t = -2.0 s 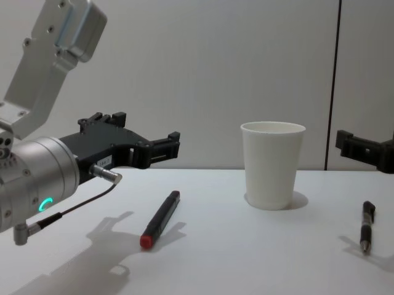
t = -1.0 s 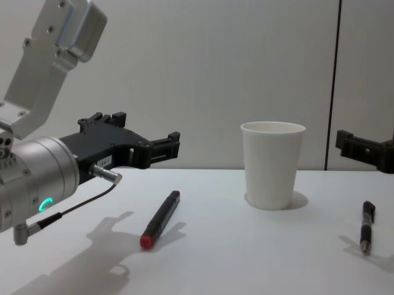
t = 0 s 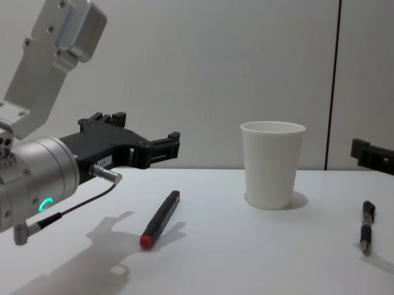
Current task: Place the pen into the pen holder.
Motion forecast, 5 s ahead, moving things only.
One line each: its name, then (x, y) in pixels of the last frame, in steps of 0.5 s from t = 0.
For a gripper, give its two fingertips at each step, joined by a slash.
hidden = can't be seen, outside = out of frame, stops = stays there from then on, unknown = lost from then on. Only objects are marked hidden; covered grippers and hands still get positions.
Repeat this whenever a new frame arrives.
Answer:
right gripper: (356, 148)/(393, 144) (350, 166)/(393, 164) (345, 185)/(393, 184) (338, 200)/(393, 200) (328, 207)/(381, 206) (323, 208)/(376, 208) (325, 199)/(377, 200) (328, 195)/(379, 194) (325, 199)/(377, 197) (325, 206)/(377, 203) (325, 211)/(378, 208)

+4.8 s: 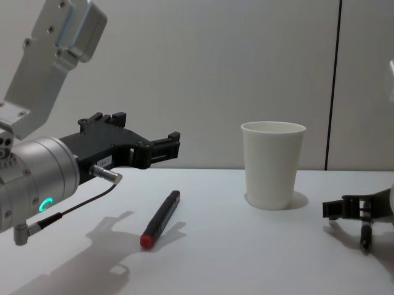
black ballpoint pen: (367, 226) (367, 226) (366, 226) (367, 223) (369, 219) (371, 214) (375, 165) (377, 115) (361, 69) (329, 42) (304, 35)
right gripper: (326, 210)/(378, 207) (325, 212)/(377, 208) (337, 212)/(368, 210) (345, 209)/(364, 207) (349, 204)/(363, 202) (353, 199)/(361, 197) (361, 153)/(368, 152) (366, 106)/(373, 105) (353, 62)/(360, 60) (321, 33)/(328, 31) (296, 23)/(303, 21)

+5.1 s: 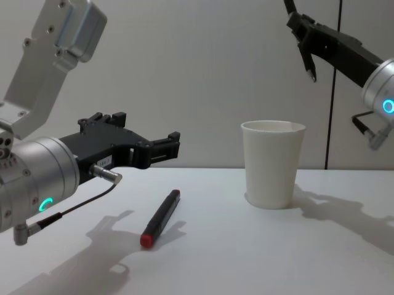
black ballpoint pen: (300, 34) (280, 44) (274, 59) (267, 73) (260, 87) (266, 134) (268, 152) stops
white paper cup: (272, 165) (272, 165) (272, 165) (272, 165) (272, 165) (266, 163) stops
right gripper: (291, 22)/(299, 20) (273, 36)/(280, 34) (266, 51)/(274, 49) (260, 66)/(267, 64) (253, 81)/(260, 79) (242, 81)/(271, 81) (243, 75)/(284, 78) (259, 73)/(304, 78) (280, 77)/(327, 82) (302, 97)/(353, 99) (324, 121)/(378, 118)

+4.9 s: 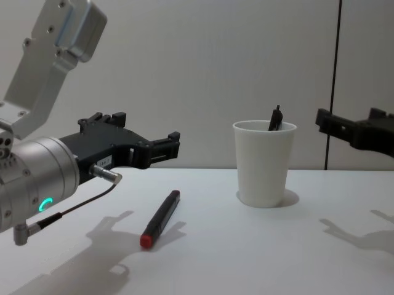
left gripper: (121, 119)/(175, 140) (121, 119)/(175, 140) (121, 119)/(175, 140) (121, 135)/(175, 154) (126, 160)/(179, 177) (130, 185)/(183, 200) (133, 204)/(185, 217) (132, 212)/(183, 224) (135, 215)/(180, 226) (147, 219)/(171, 224) (154, 220)/(165, 224)
right gripper: (321, 117)/(374, 115) (338, 136)/(393, 130) (340, 139)/(393, 135) stops

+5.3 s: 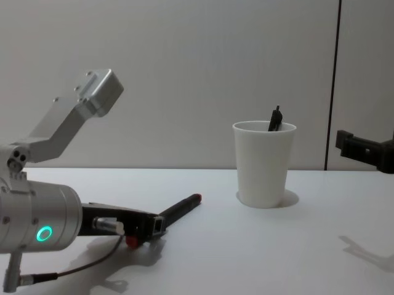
black marker with red ends: (163, 220) (162, 187) (174, 133) (186, 78) (214, 46) (265, 47) (292, 65) (300, 82) (310, 86) (323, 85) (328, 84)
left gripper: (153, 220)/(164, 224) (148, 191)/(160, 195) (157, 139)/(170, 143) (166, 88)/(180, 90) (192, 58)/(206, 60) (241, 60)/(255, 61) (265, 79)/(279, 81) (274, 95)/(287, 97) (284, 98)/(297, 101) (294, 97)/(308, 100) (299, 96)/(312, 100)
right gripper: (340, 139)/(393, 135) (340, 139)/(393, 135) (340, 139)/(393, 135) (340, 139)/(393, 135) (340, 139)/(393, 135) (340, 139)/(393, 135) (340, 139)/(393, 135) (340, 139)/(393, 135) (340, 139)/(393, 135) (343, 136)/(393, 133) (351, 128)/(393, 129)

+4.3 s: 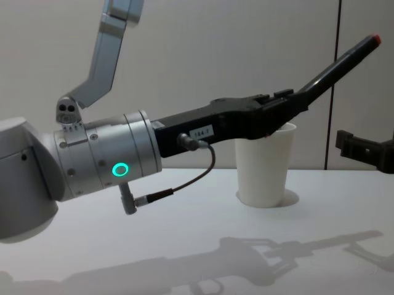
black marker with red ends: (321, 85) (326, 84) (331, 83) stops
left gripper: (292, 97)/(306, 101) (297, 96)/(310, 100) (301, 96)/(315, 99) stops
right gripper: (340, 139)/(393, 135) (348, 131)/(393, 131) (355, 124)/(393, 126) (365, 103)/(393, 117) (377, 75)/(393, 104) (388, 47)/(393, 92) (374, 39)/(393, 89) (350, 43)/(385, 92) (338, 40)/(376, 90) (333, 35)/(370, 88) (331, 30)/(367, 85)

